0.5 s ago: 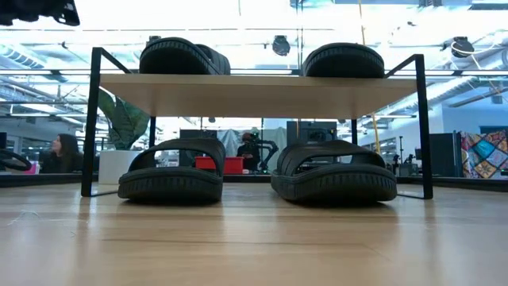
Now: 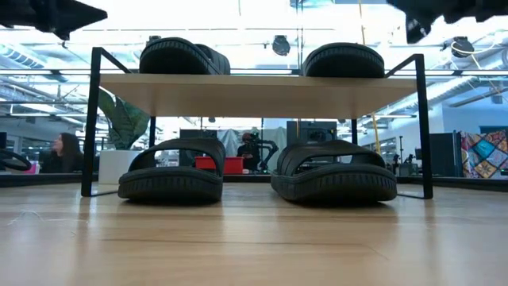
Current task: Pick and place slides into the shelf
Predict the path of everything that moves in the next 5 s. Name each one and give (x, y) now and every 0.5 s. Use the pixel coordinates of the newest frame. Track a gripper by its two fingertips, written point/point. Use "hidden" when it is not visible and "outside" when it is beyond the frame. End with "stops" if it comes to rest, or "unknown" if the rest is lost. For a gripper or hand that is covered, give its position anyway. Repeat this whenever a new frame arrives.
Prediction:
robot's left gripper: (107, 14)/(106, 13) (117, 45)/(117, 45) (131, 72)/(131, 72) (130, 74)/(130, 74) (128, 73)/(128, 73) (117, 53)/(117, 53) (110, 50)/(110, 50) (117, 58)/(116, 57) stops
robot's right gripper: outside (398, 36)/(398, 36) (402, 25)/(402, 25) (401, 53)/(401, 53) (410, 53)/(410, 53) (428, 36)/(428, 36) (425, 44)/(425, 44) stops

